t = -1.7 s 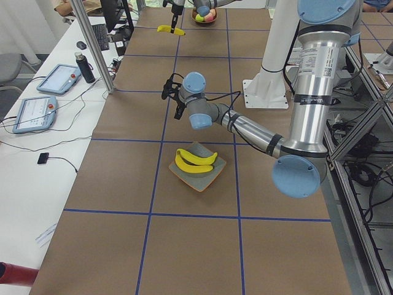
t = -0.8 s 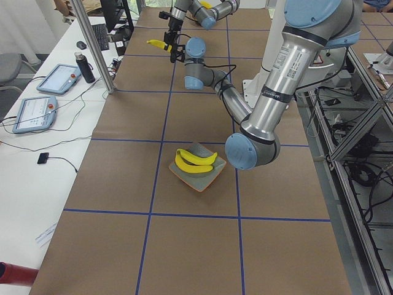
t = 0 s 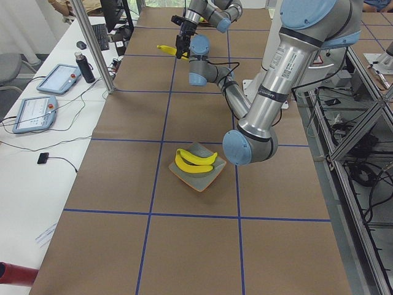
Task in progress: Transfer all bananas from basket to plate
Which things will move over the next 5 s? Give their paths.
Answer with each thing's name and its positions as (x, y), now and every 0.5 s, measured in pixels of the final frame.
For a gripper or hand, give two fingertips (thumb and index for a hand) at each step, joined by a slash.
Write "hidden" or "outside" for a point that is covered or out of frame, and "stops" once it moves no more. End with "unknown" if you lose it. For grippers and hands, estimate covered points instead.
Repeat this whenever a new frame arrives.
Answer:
yellow banana: (171, 51) (175, 51) (179, 51) (181, 50) (181, 51) (181, 53) (181, 63) (181, 115) (183, 150) (186, 167) (190, 171)
robot's left gripper: (195, 67)/(198, 51) (195, 66)/(198, 50) (195, 64)/(198, 50) (195, 62)/(197, 51) (196, 60)/(197, 53) (195, 61)/(197, 55) (193, 81)/(194, 75) (193, 125)/(193, 118) (201, 160)/(200, 153) (201, 174)/(201, 167) (200, 176)/(202, 164)
robot's right gripper: (176, 57)/(179, 58) (182, 57)/(185, 58) (185, 58)/(188, 59) (187, 56)/(190, 57) (188, 56)/(190, 57) (183, 47)/(188, 51) (173, 37)/(180, 40) (173, 38)/(178, 36) (176, 32)/(180, 29) (182, 19)/(184, 15) (186, 14)/(188, 10)

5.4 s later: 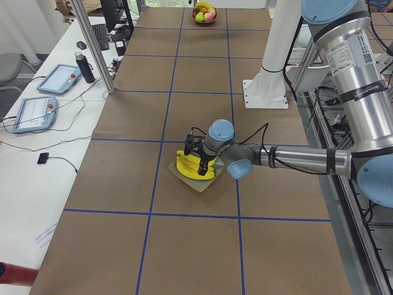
robot's left gripper: (199, 172)/(202, 155) (199, 162)/(203, 145) (198, 162)/(202, 145) (197, 161)/(201, 144) (197, 160)/(201, 143) (197, 160)/(201, 143) (197, 160)/(201, 143) (196, 157)/(201, 140) (189, 140)/(195, 124) (183, 116)/(190, 100) (182, 91)/(190, 75)
robot's right gripper: (190, 9)/(191, 5) (195, 7)/(194, 3) (200, 7)/(199, 2) (200, 9)/(200, 5) (203, 11)/(204, 7) (205, 12)/(205, 10) (201, 10)/(201, 8) (195, 4)/(195, 1) (187, 0)/outside (179, 9)/(181, 8) (172, 24)/(174, 24)

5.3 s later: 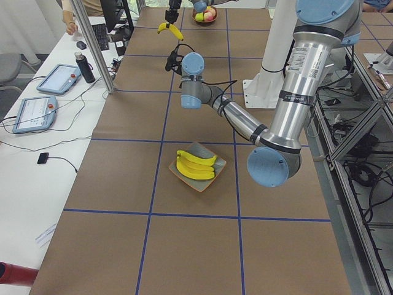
curved yellow banana: (171, 29) (174, 38) (177, 46) (181, 51) (185, 53) (186, 71) (187, 96) (188, 126) (190, 141) (193, 151) (195, 152)
human hand on the left: (77, 30)/(72, 34) (80, 35)/(77, 40) (83, 40)/(81, 45) (85, 42)/(83, 47) (85, 42)/(83, 47) (84, 38)/(84, 41) (88, 32)/(90, 35) (97, 28)/(101, 31) (90, 31)/(91, 34) (79, 36)/(76, 40) (82, 39)/(79, 43)
robot's left gripper: (183, 83)/(191, 67) (189, 69)/(196, 53) (193, 66)/(199, 50) (193, 66)/(199, 50) (194, 62)/(198, 53) (193, 66)/(195, 59) (194, 99)/(196, 92) (194, 129)/(197, 123) (196, 151)/(200, 146) (196, 153)/(203, 144) (193, 153)/(203, 140)
robot's right gripper: (168, 31)/(171, 32) (168, 42)/(171, 43) (174, 49)/(178, 51) (181, 52)/(185, 55) (184, 53)/(187, 56) (180, 47)/(185, 52) (178, 41)/(184, 41) (179, 39)/(183, 35) (177, 34)/(181, 29) stops

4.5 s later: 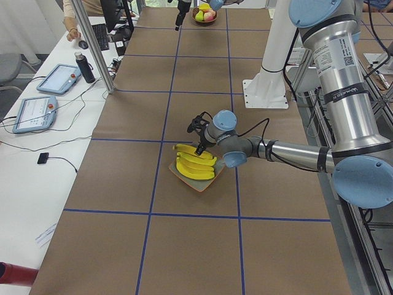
human hand on the left: (79, 36)/(76, 40) (81, 38)/(78, 43) (84, 41)/(81, 46) (83, 41)/(80, 46) (79, 37)/(76, 41) (85, 21)/(87, 24) (91, 15)/(95, 17) (95, 17)/(98, 20) stops
robot's left gripper: (197, 153)/(203, 145) (194, 153)/(204, 140) (186, 161)/(195, 146) (173, 177)/(184, 161) (175, 195)/(182, 175) (175, 200)/(181, 179) (177, 200)/(182, 178) (181, 202)/(186, 180) (185, 206)/(190, 184) (197, 209)/(200, 187) (203, 210)/(206, 188)
robot's right gripper: (177, 33)/(181, 28) (177, 33)/(180, 27) (178, 28)/(181, 22) (183, 19)/(184, 13) (188, 12)/(188, 6) (194, 8)/(193, 2) (199, 7)/(199, 1) stops

